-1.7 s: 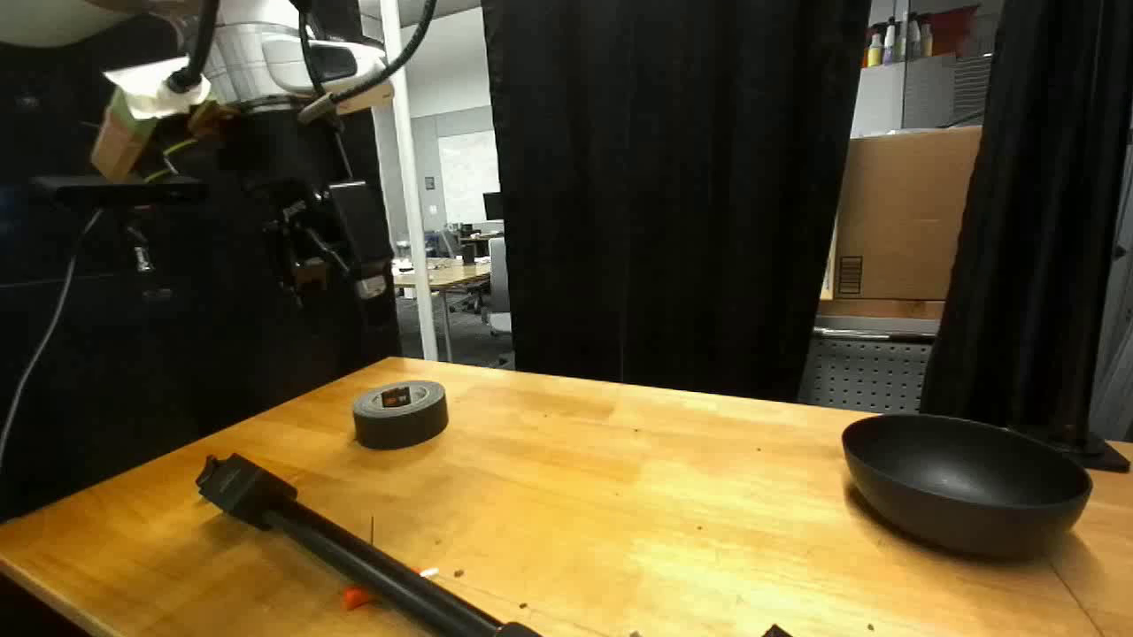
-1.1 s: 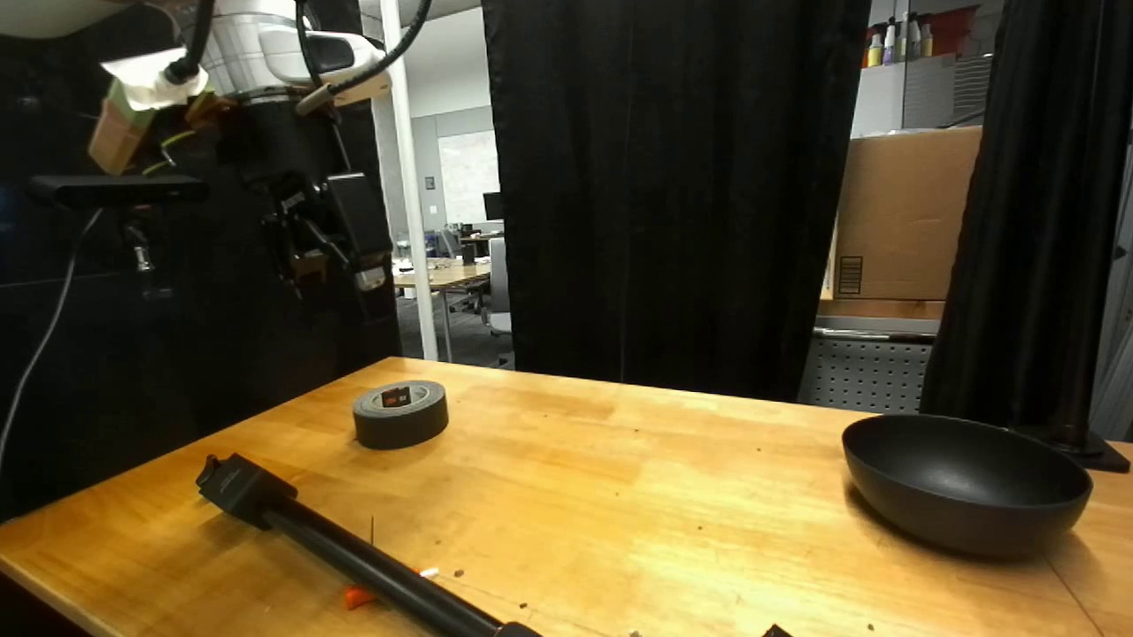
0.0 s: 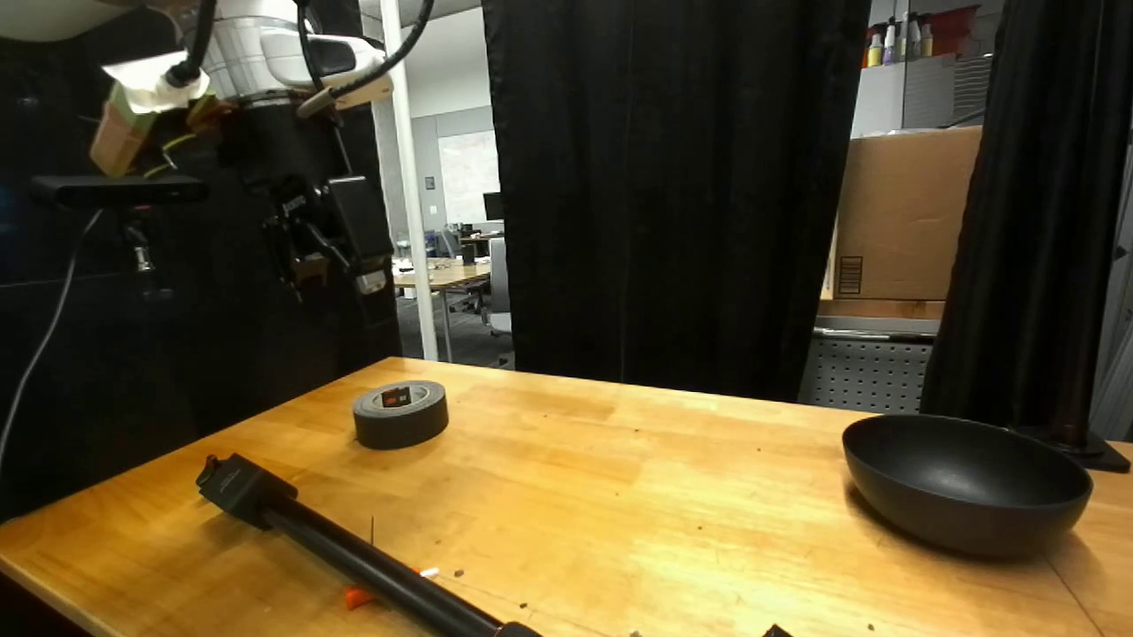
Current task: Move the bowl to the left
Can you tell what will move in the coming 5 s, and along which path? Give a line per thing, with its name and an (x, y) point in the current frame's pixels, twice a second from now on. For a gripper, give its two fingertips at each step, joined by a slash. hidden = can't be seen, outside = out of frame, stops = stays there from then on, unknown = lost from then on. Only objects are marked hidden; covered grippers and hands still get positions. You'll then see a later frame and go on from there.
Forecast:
gripper: (382, 320)/(333, 327) (464, 321)/(405, 331) (599, 343)/(516, 346) (692, 350)/(592, 354) (761, 328)/(652, 336) (811, 330)/(698, 336) (828, 337)/(715, 339) (857, 344)/(743, 342) (882, 354)/(768, 351) (875, 383)/(768, 373) (861, 429)/(761, 415)

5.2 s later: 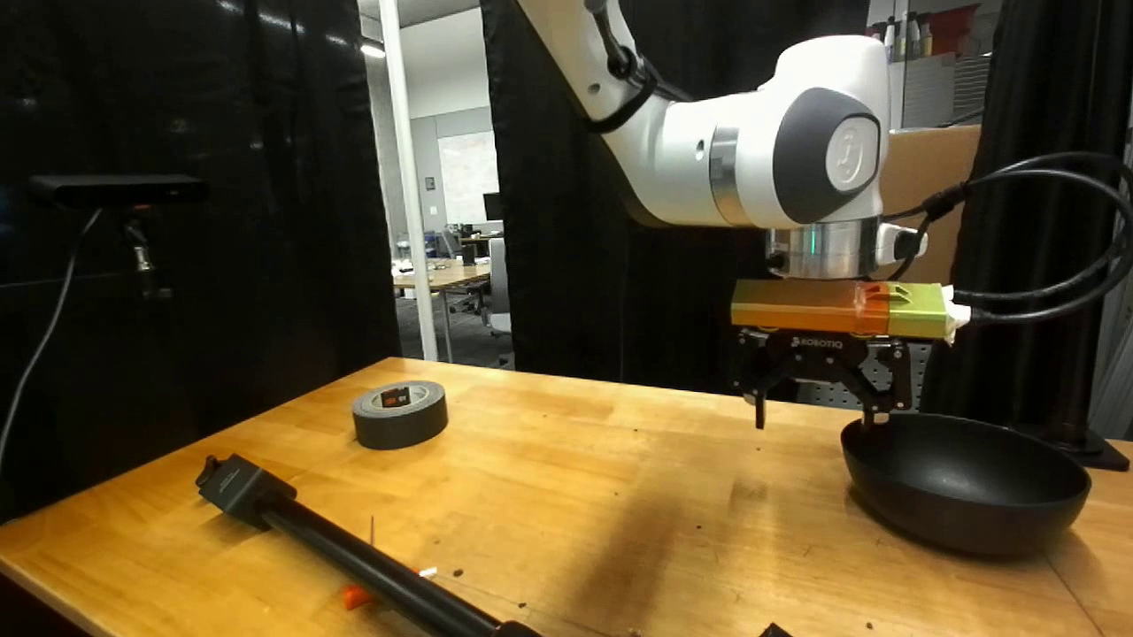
black bowl: (965, 483) (965, 483) (932, 472) (928, 458) (899, 437) (749, 387) (678, 372) (607, 363) (540, 362) (527, 381) (534, 394)
gripper: (863, 442)/(766, 428) (861, 445)/(771, 431) (847, 446)/(780, 436) (838, 453)/(819, 450) (803, 422)/(795, 422) (680, 381)/(674, 382) (620, 368)/(614, 369) (558, 360)/(553, 362) (492, 361)/(487, 362) (476, 380)/(471, 381) (485, 392)/(480, 393)

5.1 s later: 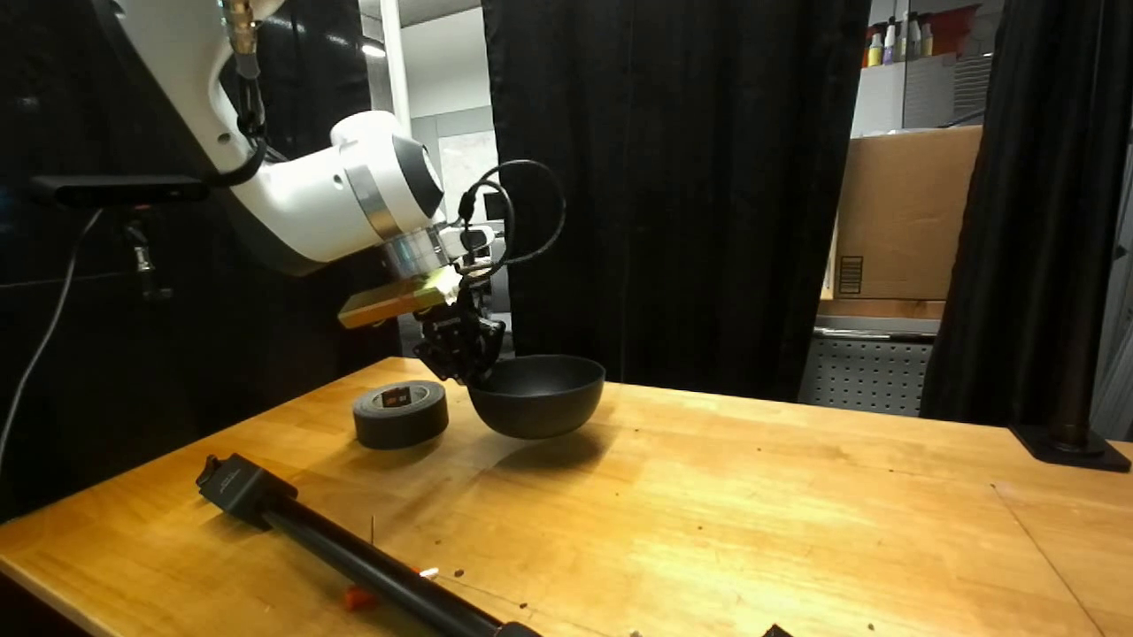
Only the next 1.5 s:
black bowl: (536, 396) (540, 413) (540, 423) (538, 424)
gripper: (487, 394)/(482, 394) (490, 410)/(485, 411) (491, 419)/(486, 420) (501, 422)/(476, 426)

